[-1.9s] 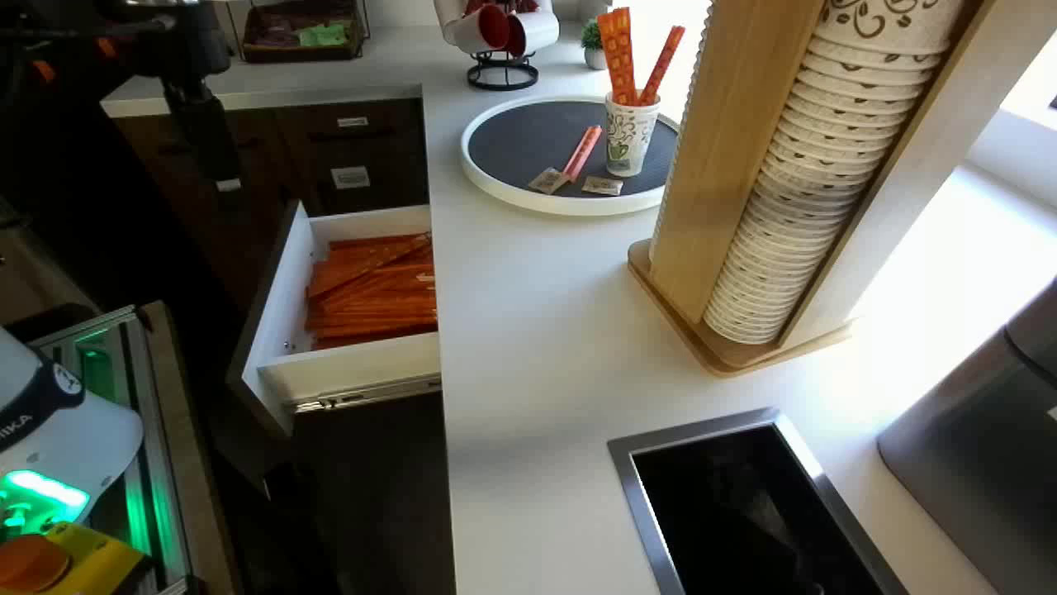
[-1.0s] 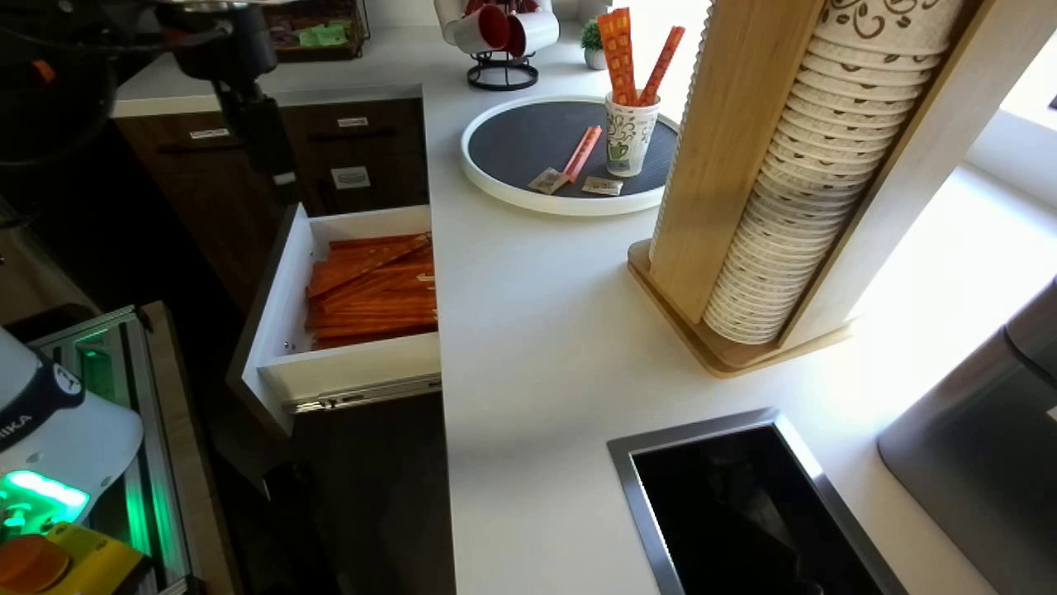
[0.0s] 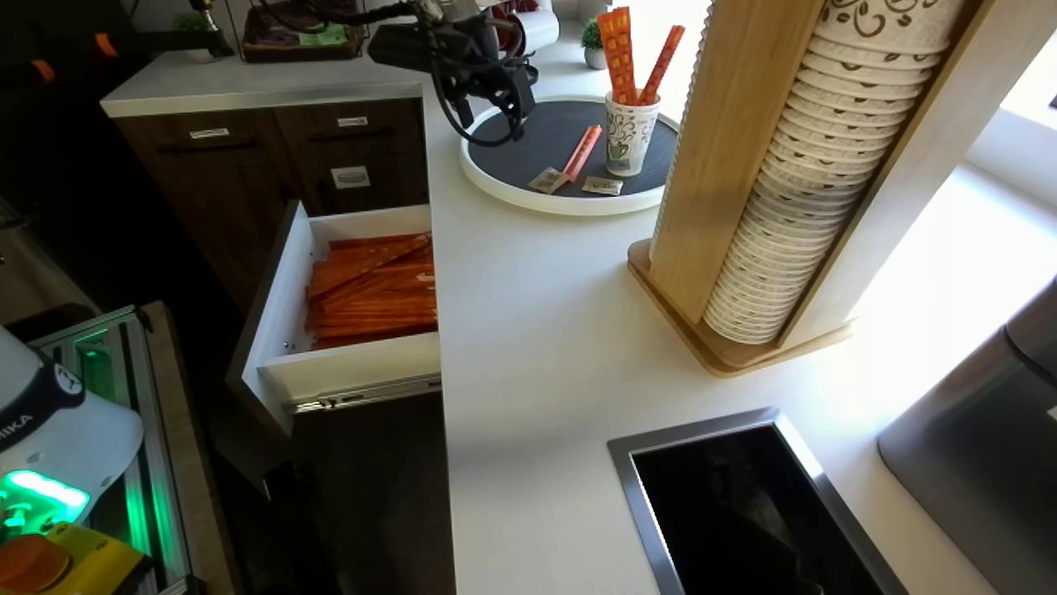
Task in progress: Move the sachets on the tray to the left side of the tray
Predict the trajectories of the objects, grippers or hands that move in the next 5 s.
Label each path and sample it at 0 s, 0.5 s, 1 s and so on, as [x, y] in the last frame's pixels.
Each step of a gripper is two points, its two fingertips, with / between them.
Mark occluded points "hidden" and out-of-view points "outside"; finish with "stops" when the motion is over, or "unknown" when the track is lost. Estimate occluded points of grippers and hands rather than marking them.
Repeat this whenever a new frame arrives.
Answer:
brown sugar sachet: [548, 180] [548, 180] [548, 180] [548, 180] [548, 180] [552, 176] hidden hidden hidden hidden [528, 124]
gripper: [519, 139]/[472, 129] [535, 140]/[489, 129] [549, 155]/[506, 144] [567, 170]/[525, 159] [573, 184]/[539, 173] [571, 180]/[552, 174] [561, 157]/[559, 156] [541, 110]/[539, 109] [529, 71]/[527, 70] [536, 85]/[517, 75] [554, 86]/[514, 70]

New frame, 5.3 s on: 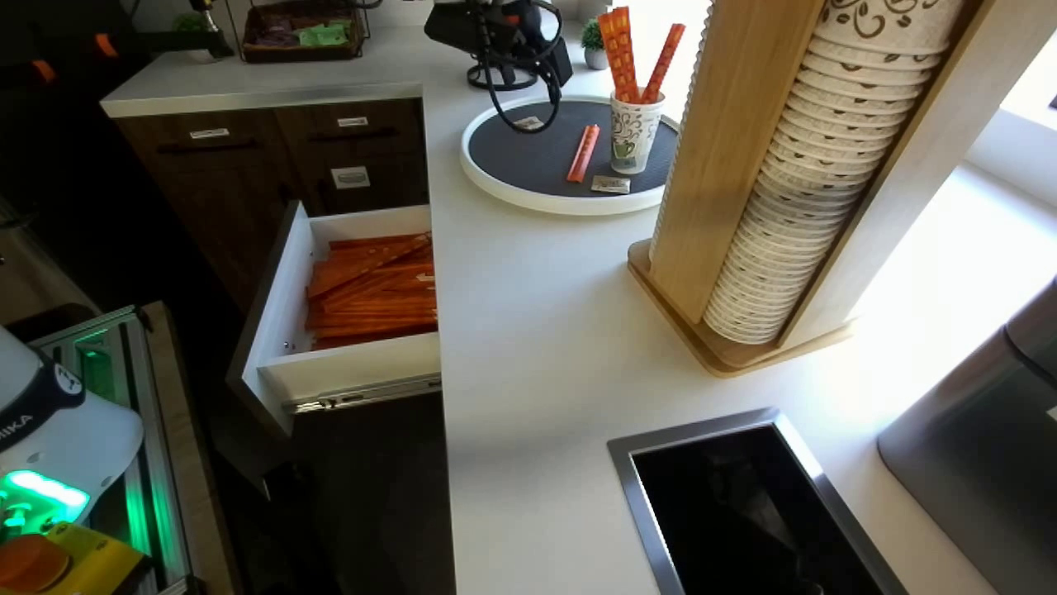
brown sugar sachet: [611, 183] [611, 183] [611, 183] [611, 183] [611, 183] [614, 183] [621, 181] [618, 179] [572, 145] [506, 112] [496, 98]
gripper: [556, 102]/[514, 88] [588, 160]/[555, 138] [593, 169]/[566, 144] [604, 174]/[588, 146] [607, 187]/[597, 158] [616, 193]/[610, 173] [620, 186]/[619, 183] [620, 181]/[620, 180] [585, 155]/[584, 153] [504, 112]/[503, 111] [497, 96]/[496, 95]

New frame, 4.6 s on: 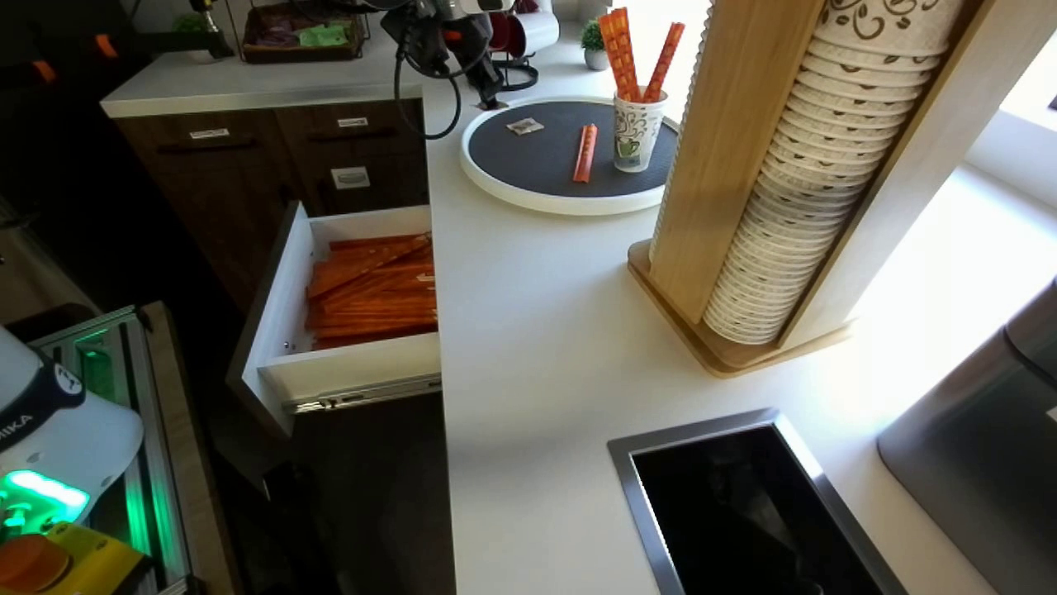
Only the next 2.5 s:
brown sugar sachet: [492, 106] [497, 96] [517, 121] stops
gripper: [492, 108]/[491, 107] [504, 97]/[502, 96] [531, 109]/[521, 101] [556, 97]/[529, 80] [544, 50]/[508, 38] [492, 18]/[450, 14]

